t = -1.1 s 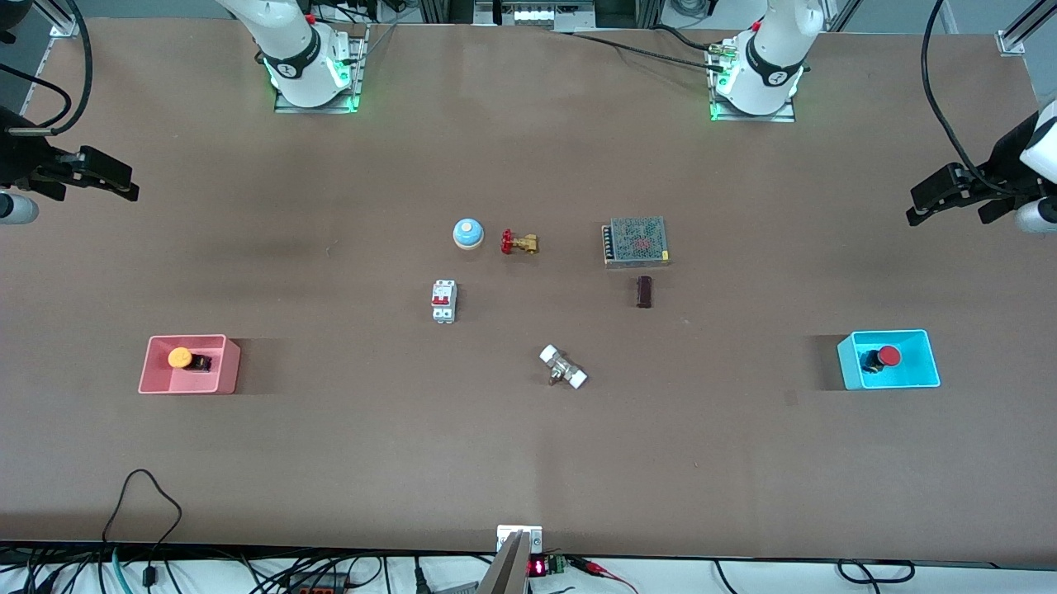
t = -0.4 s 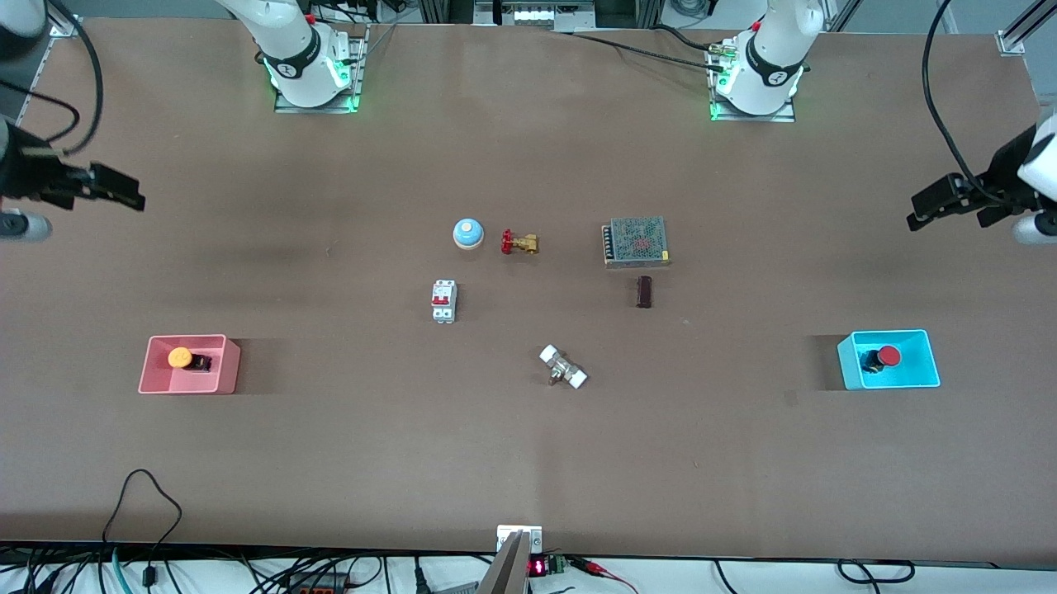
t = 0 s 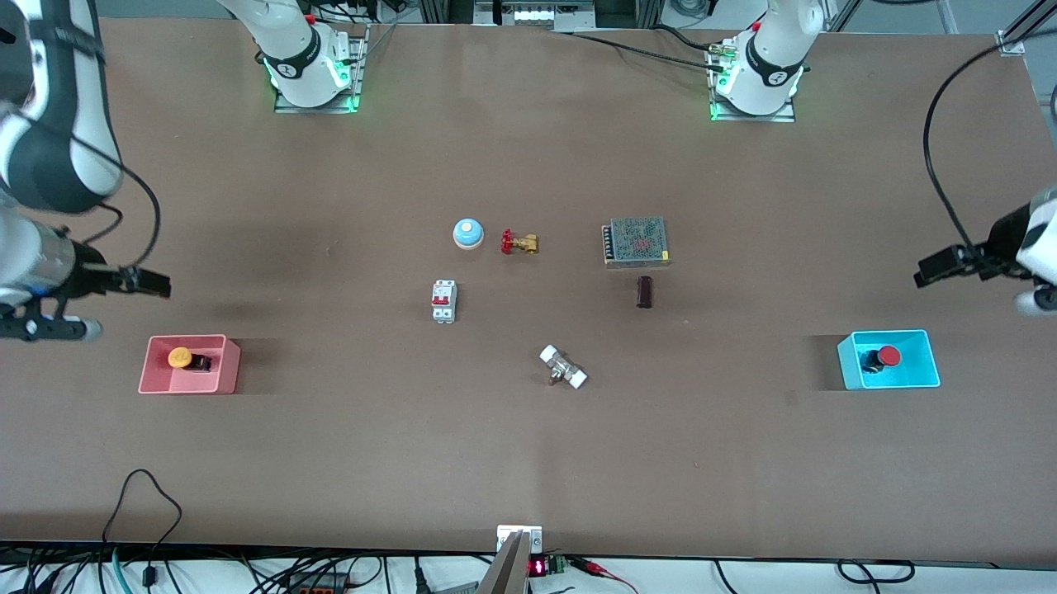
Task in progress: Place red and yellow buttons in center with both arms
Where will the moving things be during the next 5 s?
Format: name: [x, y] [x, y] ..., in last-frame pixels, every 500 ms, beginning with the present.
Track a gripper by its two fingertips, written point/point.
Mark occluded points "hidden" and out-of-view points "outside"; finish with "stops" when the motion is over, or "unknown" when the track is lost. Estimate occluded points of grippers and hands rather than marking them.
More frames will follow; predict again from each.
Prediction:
yellow push button: [188, 360] [188, 360] [188, 360] [188, 360] [188, 360] [188, 360] [188, 361] [215, 346] [247, 328] [326, 315] [383, 301]
red push button: [882, 358] [882, 358] [882, 358] [882, 358] [882, 358] [898, 354] [873, 345] [829, 345] [783, 347] [768, 350] [768, 350]
robot's left gripper: [919, 280]/[977, 274] [918, 317]/[971, 313] [880, 350]/[927, 348] [865, 358]/[902, 357] [874, 357]/[895, 357] [892, 353]/[913, 352] [876, 343]/[900, 344] [788, 347]/[809, 347] [760, 350]/[780, 350] [764, 356]/[807, 358] [809, 325]/[863, 325]
robot's right gripper: [106, 290]/[164, 292] [142, 338]/[193, 341] [153, 361]/[202, 361] [157, 362]/[205, 362] [167, 360]/[214, 360] [174, 362]/[212, 361] [180, 367]/[200, 366] [159, 349]/[181, 347] [216, 326]/[238, 323] [319, 318]/[339, 317] [372, 301]/[392, 302]

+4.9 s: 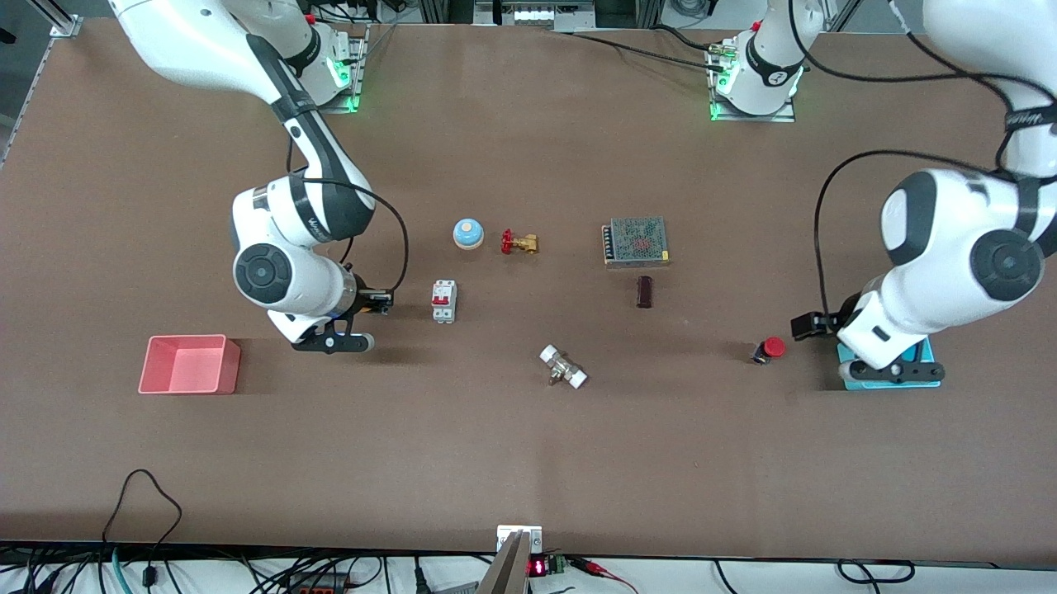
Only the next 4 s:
robot's left gripper: [797, 335]/[849, 336] [845, 291]/[903, 290] [885, 247]/[950, 245] [898, 225]/[966, 223] [913, 210]/[983, 211] [922, 218]/[991, 218] [910, 227]/[978, 228] stops
robot's right gripper: [364, 303]/[384, 303] [381, 303]/[400, 304] [382, 306]/[400, 307] [368, 311]/[405, 314] [308, 289]/[361, 295] [167, 263]/[230, 268] [43, 247]/[112, 248] [67, 228]/[132, 229] [57, 200]/[123, 200]

